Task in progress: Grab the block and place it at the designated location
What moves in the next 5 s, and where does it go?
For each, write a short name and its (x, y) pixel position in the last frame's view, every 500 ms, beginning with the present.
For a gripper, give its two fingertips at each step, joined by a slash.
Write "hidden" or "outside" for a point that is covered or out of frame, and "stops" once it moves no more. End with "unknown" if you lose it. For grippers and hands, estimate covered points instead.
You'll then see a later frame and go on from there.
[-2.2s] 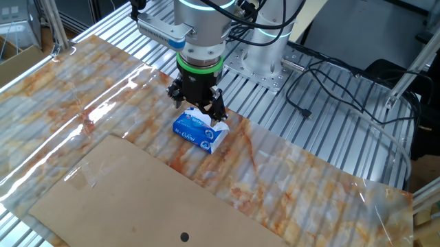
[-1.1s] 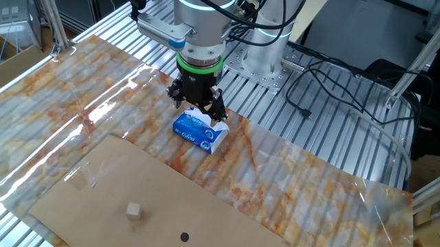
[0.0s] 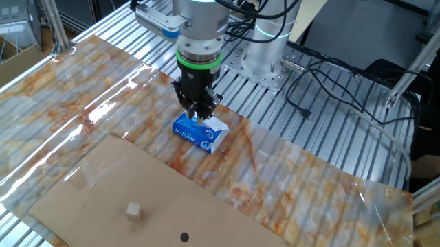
gripper: (201, 122)/(190, 115) (199, 121)/(194, 117) (201, 120)/(195, 116) (194, 121)/(194, 121) (183, 132)/(183, 132) (169, 146)/(169, 146) (152, 158)/(152, 158) stops

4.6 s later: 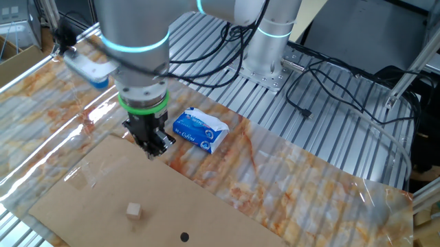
gripper: (152, 157)/(152, 157) (151, 157)/(151, 157) (152, 157)/(152, 157) (152, 157)/(152, 157) (153, 157)/(153, 157) (154, 173)/(142, 165) (157, 179)/(138, 166) (155, 178)/(136, 166) (151, 177)/(137, 169) stops

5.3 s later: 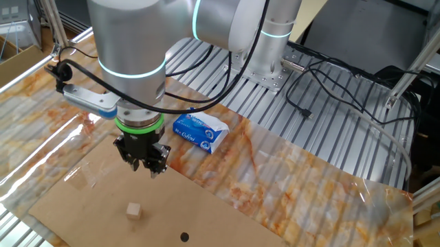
gripper: (152, 175)/(138, 169) (152, 175)/(138, 168) (156, 179)/(130, 166) (148, 195)/(112, 176) (147, 207)/(113, 186) (146, 212)/(113, 191) (146, 216)/(115, 196) (146, 218)/(122, 201) (146, 218)/(123, 201) (141, 217)/(128, 208) (141, 216)/(130, 209)

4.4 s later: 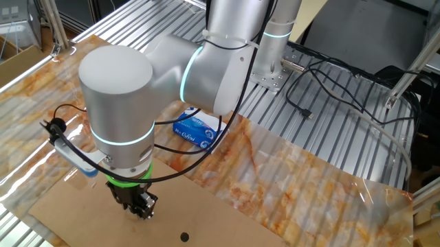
small wooden block: (134, 211) (136, 211) (138, 211) (143, 213) (150, 215) (158, 217) (165, 218) (175, 220) (177, 221) (184, 224) (181, 228)
gripper: (143, 218)/(127, 206) (140, 216)/(130, 209) (142, 216)/(132, 209) (147, 217)/(137, 209) (155, 219)/(144, 211) (163, 221)/(153, 213) (171, 223)/(160, 214) (179, 224)/(169, 215) (182, 226)/(173, 217) (188, 227)/(179, 218) (186, 232)/(177, 223)

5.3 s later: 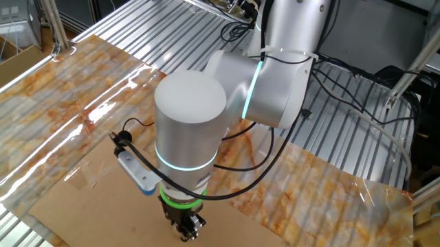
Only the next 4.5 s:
gripper: (185, 234)/(176, 224) (185, 232)/(176, 222) (185, 232)/(176, 222) (185, 232)/(176, 221) (186, 231)/(176, 222) (189, 234)/(179, 224) (192, 239)/(182, 229) (191, 238)/(182, 229) (196, 242)/(176, 221) (198, 227)/(168, 197)

